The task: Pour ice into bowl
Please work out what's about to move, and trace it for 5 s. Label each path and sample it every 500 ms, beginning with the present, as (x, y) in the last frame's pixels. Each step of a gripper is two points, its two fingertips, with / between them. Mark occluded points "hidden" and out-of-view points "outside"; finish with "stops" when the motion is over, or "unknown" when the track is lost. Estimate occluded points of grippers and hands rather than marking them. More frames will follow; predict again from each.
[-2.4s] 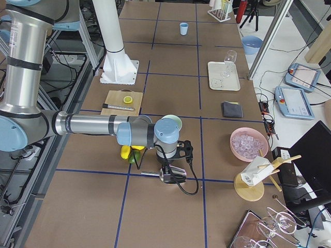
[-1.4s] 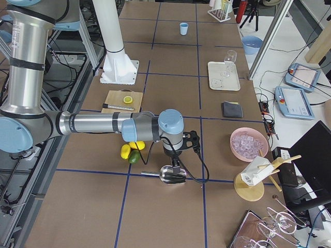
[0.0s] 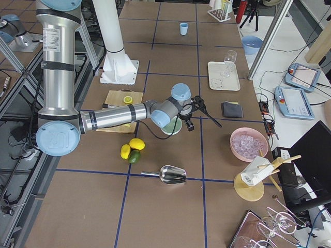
pale green bowl: (171, 125) (171, 125) (172, 122) (173, 115) (177, 92) (181, 66) (180, 58) (179, 55) stops
robot's right gripper: (184, 118)/(190, 130) (177, 124)/(183, 135) (174, 131)/(177, 136) (178, 126)/(178, 126) (187, 92)/(187, 93) (183, 69)/(183, 70) (180, 60)/(180, 60) (179, 59)/(179, 60) (190, 57)/(190, 62) (202, 75)/(207, 84) (204, 109)/(214, 121)

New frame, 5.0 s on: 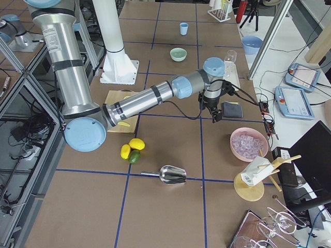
robot's left gripper: outside outside outside/(185, 1) (187, 6)/(184, 10) (183, 14)/(182, 19) (179, 20)/(179, 25) (179, 25)/(178, 30) (181, 27)/(180, 33) (183, 25)/(183, 31) (185, 27)/(185, 32) (185, 29)/(186, 34)
robot's right gripper: (203, 111)/(214, 123) (194, 127)/(204, 141) (190, 131)/(199, 145) (189, 132)/(198, 146) stops

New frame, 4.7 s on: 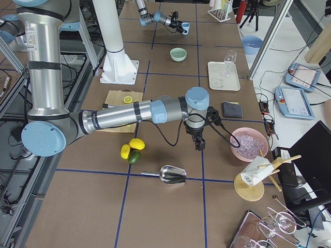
light blue cup: (185, 28) (186, 28) (187, 28) (188, 28) (189, 29) (191, 30) (188, 34) (187, 37) (186, 38) (184, 38) (183, 39)
robot's left gripper: (185, 28)/(185, 34) (186, 29)/(186, 35) (187, 31)/(187, 35) (191, 27)/(189, 33) (194, 26)/(191, 33) (195, 30)/(192, 37) (193, 34)/(189, 41) (191, 35)/(188, 42) (191, 36)/(188, 42) (188, 37)/(186, 42) (186, 38)/(184, 43)

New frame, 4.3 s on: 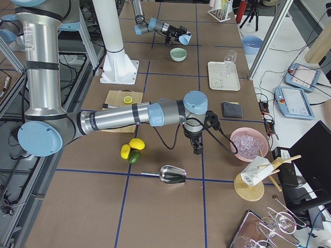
light blue cup: (185, 38) (183, 39) (182, 40) (181, 39) (180, 37) (179, 35) (175, 35) (171, 35) (172, 34) (173, 32) (176, 29)
robot's left gripper: (189, 37)/(187, 42) (187, 38)/(185, 42) (186, 38)/(183, 43) (184, 39)/(182, 43) (184, 39)/(182, 43) (183, 34)/(182, 40) (179, 33)/(176, 41) (175, 36)/(172, 41) (175, 36)/(172, 40) (176, 34)/(174, 37) (178, 33)/(175, 35)

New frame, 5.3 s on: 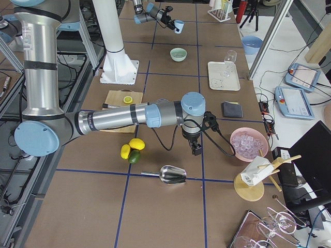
robot's left gripper: (181, 30)/(178, 33) (185, 27)/(184, 31) (185, 27)/(185, 31) (185, 27)/(185, 31) (184, 29)/(184, 33) (183, 30)/(183, 34) (182, 29)/(182, 34) (182, 26)/(181, 32) (188, 20)/(185, 26) (195, 7)/(191, 15) outside/(192, 0)
robot's right gripper: (186, 137)/(194, 153) (187, 137)/(195, 152) (187, 137)/(195, 152) (187, 137)/(195, 153) (187, 137)/(195, 153) (187, 137)/(195, 152) (188, 136)/(196, 152) (188, 136)/(196, 152) (188, 136)/(196, 152) (190, 130)/(198, 146) (193, 112)/(202, 127)

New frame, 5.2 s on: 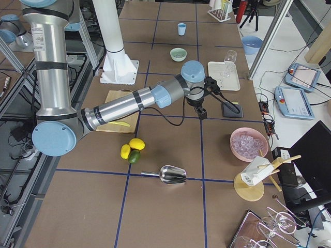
pale green bowl: (178, 54) (178, 54) (178, 54) (178, 54) (178, 54) (178, 54) (180, 53) (182, 50) (184, 47) hidden hidden
robot's left gripper: outside outside outside stops
robot's right gripper: (192, 104)/(201, 118) (190, 82)/(198, 94) (186, 55)/(191, 67) (176, 49)/(180, 58) (175, 46)/(177, 54) (179, 53)/(180, 60) (178, 57)/(179, 62) (177, 58)/(177, 59) (180, 52)/(180, 53) (193, 56)/(193, 57) (204, 73)/(204, 73)

